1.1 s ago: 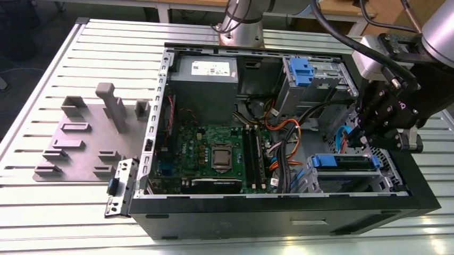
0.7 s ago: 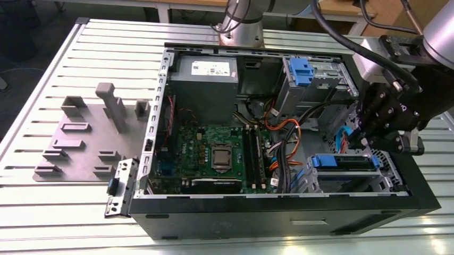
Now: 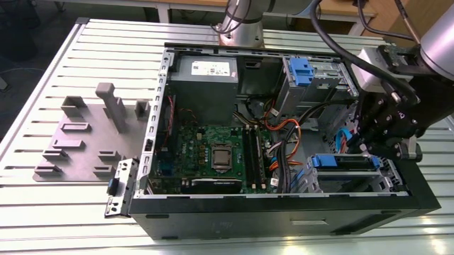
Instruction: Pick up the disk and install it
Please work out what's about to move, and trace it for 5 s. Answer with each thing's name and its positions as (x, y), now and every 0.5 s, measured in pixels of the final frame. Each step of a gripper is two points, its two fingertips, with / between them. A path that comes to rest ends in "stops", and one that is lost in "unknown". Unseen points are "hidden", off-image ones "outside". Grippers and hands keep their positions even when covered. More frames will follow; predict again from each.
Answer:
gripper: (355, 148)/(356, 151) (354, 150)/(355, 153) (354, 152)/(355, 155) (353, 153)/(354, 156) (353, 153)/(354, 156) (353, 153)/(354, 157) (352, 154)/(354, 157) (352, 154)/(353, 158) (351, 155)/(352, 159) (351, 155)/(352, 159) (350, 152)/(354, 163)

